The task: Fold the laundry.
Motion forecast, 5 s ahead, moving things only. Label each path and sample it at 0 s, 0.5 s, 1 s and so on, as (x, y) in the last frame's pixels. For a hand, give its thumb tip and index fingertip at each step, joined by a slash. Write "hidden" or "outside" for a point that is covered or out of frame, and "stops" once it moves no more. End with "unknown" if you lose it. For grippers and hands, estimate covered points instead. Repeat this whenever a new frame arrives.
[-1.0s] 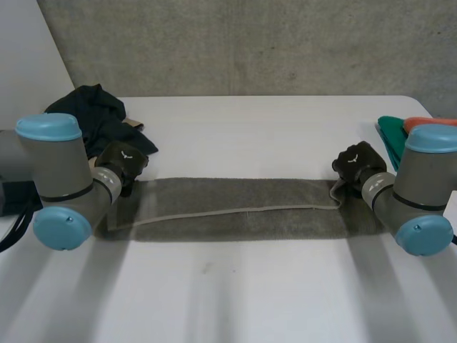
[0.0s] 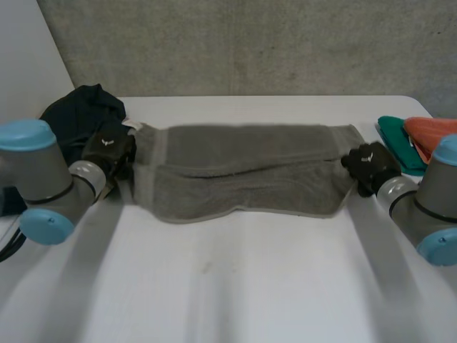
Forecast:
gray towel: (243, 170) (243, 174) (243, 174) (246, 213) (252, 139) (239, 57) (246, 151) (247, 168) (246, 168) stops
left robot hand: (129, 171)/(134, 156) (133, 208)/(144, 180) (139, 206)/(148, 189) (118, 240)/(132, 222) (116, 106)/(124, 90) (119, 83)/(120, 65) (135, 177)/(141, 155) (142, 207)/(152, 183) (138, 197)/(147, 177) (131, 182)/(139, 166) (149, 191)/(157, 172)
right robot hand: (358, 186)/(348, 172) (358, 188)/(348, 174) (359, 190)/(349, 175) (393, 238)/(377, 227) (406, 108)/(398, 92) (396, 72)/(392, 56) (373, 166)/(365, 152) (369, 186)/(360, 173) (369, 188)/(360, 175) (369, 190)/(359, 177) (368, 193)/(358, 179)

